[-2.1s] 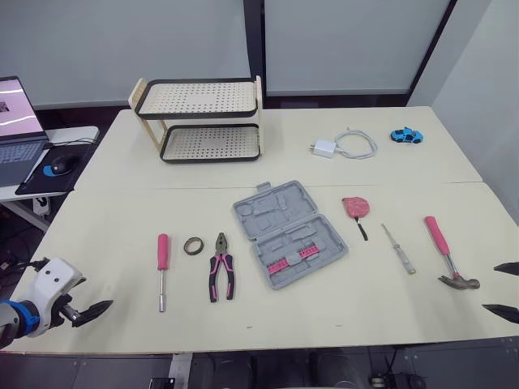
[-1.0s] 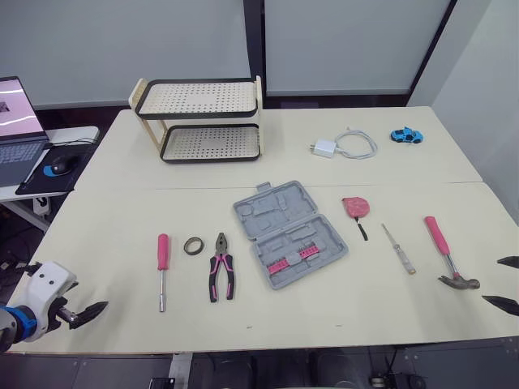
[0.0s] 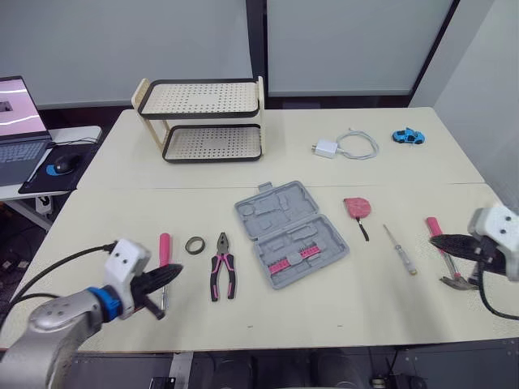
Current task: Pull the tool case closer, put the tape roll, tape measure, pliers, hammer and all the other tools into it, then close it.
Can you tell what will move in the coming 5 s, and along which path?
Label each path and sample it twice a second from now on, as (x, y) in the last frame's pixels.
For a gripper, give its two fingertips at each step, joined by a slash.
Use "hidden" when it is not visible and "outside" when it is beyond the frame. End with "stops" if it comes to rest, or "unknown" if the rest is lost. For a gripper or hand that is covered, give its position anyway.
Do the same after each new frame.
grey tool case: (289, 234) (289, 234) (289, 234) (289, 234) (289, 234) (289, 234) (289, 234) (292, 238) (300, 248) (307, 262) (310, 273)
left gripper: (182, 265)/(182, 267) (232, 241)/(233, 242) (243, 244)/(244, 247) (245, 246)/(245, 248) (250, 240)/(250, 242) (251, 238)/(251, 240) (251, 238)/(251, 240) (254, 241)/(254, 243) (262, 249)/(262, 251) (266, 259)/(266, 261) (265, 270)/(265, 272)
right gripper: (430, 238)/(430, 241) (353, 217)/(353, 219) (328, 203)/(329, 206) (322, 206)/(323, 209) (318, 210)/(318, 212) (317, 212)/(317, 214) (315, 212)/(315, 215) (316, 215)/(316, 217) (328, 227)/(328, 229) (339, 247)/(339, 249) (348, 253)/(348, 256)

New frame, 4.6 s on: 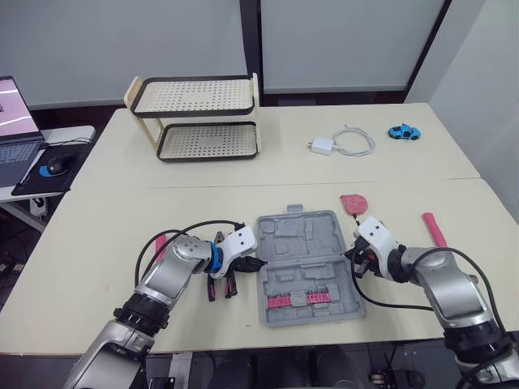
grey tool case: (309, 267) (310, 275) (311, 278) (311, 278) (312, 279) (311, 283) (310, 285) (308, 289) (306, 293) (306, 300) (306, 305)
left gripper: (267, 262)/(267, 263) (264, 273)/(264, 275) (262, 277)/(262, 279) (263, 276)/(263, 278) (269, 274)/(269, 276) (269, 275)/(269, 277) (269, 277)/(269, 278) (267, 279)/(267, 281) (265, 283)/(265, 285) (263, 290)/(263, 291) (262, 295)/(262, 296)
right gripper: (342, 253)/(342, 255) (350, 253)/(350, 256) (353, 257)/(353, 260) (350, 262)/(350, 265) (346, 265)/(346, 268) (346, 272)/(346, 274) (346, 276)/(346, 278) (344, 279)/(344, 280) (344, 283)/(344, 285) (343, 289)/(343, 291) (344, 294)/(344, 295)

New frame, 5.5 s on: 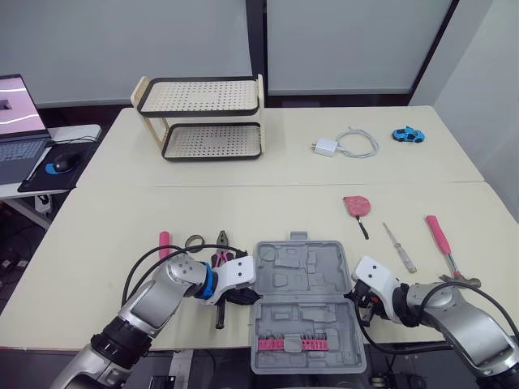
left gripper: (262, 297)/(262, 298) (260, 295)/(260, 298) (221, 289)/(221, 292) (158, 280)/(158, 282) (96, 271)/(96, 273) (105, 273)/(114, 282) (114, 276)/(132, 290) (123, 279)/(150, 299) (149, 264)/(168, 285) (175, 249)/(186, 270) (196, 238)/(200, 257)
right gripper: (344, 295)/(344, 297) (348, 296)/(348, 298) (378, 291)/(378, 294) (423, 284)/(423, 287) (469, 277)/(469, 280) (467, 270)/(459, 283) (465, 264)/(450, 286) (463, 257)/(440, 289) (409, 252)/(392, 288) (356, 246)/(344, 286) (313, 243)/(306, 286)

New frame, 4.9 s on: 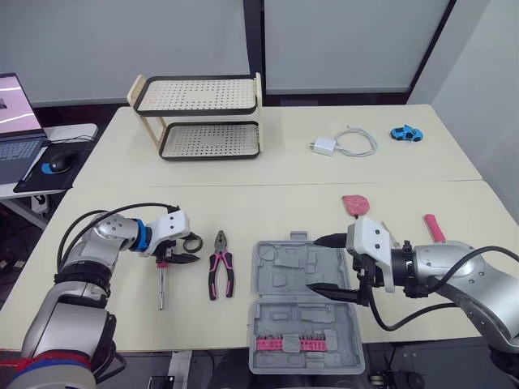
black tape roll: (193, 245) (192, 242) (193, 230) (258, 252) (267, 252) stops
left gripper: (195, 237)/(200, 259) (197, 242)/(199, 251) (199, 234)/(199, 239) (264, 255)/(264, 261) (270, 255)/(271, 260) (272, 255)/(274, 261) (269, 246)/(274, 261) (267, 237)/(274, 259) (271, 241)/(274, 256) (274, 245)/(275, 257) (276, 250)/(277, 260)
right gripper: (313, 242)/(306, 285) (311, 244)/(305, 287) (319, 245)/(309, 289) (323, 248)/(307, 285) stops

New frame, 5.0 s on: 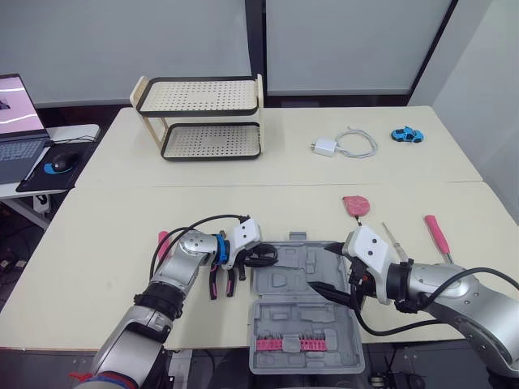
pink tape measure: (357, 208) (357, 208) (357, 208) (357, 208) (357, 208) (357, 208) (357, 208) (357, 208) (359, 214) (370, 246) (382, 283)
left gripper: (276, 250)/(277, 260) (256, 224)/(259, 235) (135, 252)/(147, 264) (105, 296)/(130, 319) (134, 275)/(159, 298) (221, 238)/(238, 270) (266, 223)/(278, 260) (281, 224)/(292, 261) (281, 228)/(290, 269) (277, 242)/(283, 287) (277, 263)/(276, 312)
right gripper: (324, 248)/(307, 282) (331, 233)/(313, 267) (453, 244)/(425, 272) (508, 260)/(484, 289) (474, 255)/(450, 280) (405, 231)/(383, 243) (370, 219)/(355, 227) (358, 215)/(353, 225) (364, 220)/(361, 228) (383, 257)/(378, 263) (393, 300)/(385, 305)

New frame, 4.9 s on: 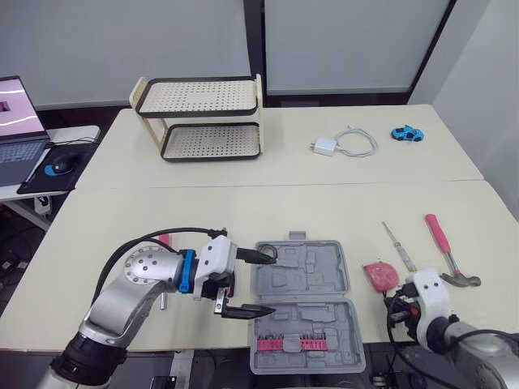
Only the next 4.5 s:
pink tape measure: (382, 278) (384, 304) (384, 314) (384, 316) (384, 316) (384, 316) (384, 316) (384, 316) (394, 314) (365, 274)
left gripper: (277, 261)/(276, 310) (280, 271)/(278, 321) (281, 272)/(280, 323) (281, 271)/(280, 321) (282, 274)/(281, 326) (282, 281)/(279, 334) (280, 283)/(277, 337) (280, 282)/(276, 336) (276, 276)/(273, 328) (262, 253)/(267, 299)
right gripper: (392, 295)/(385, 299) (397, 319)/(386, 327) (397, 327)/(382, 335) (404, 319)/(387, 341) (405, 302)/(395, 345) (390, 295)/(391, 338) (387, 295)/(389, 336) (382, 297)/(382, 331) (392, 295)/(392, 327) (361, 254)/(363, 289)

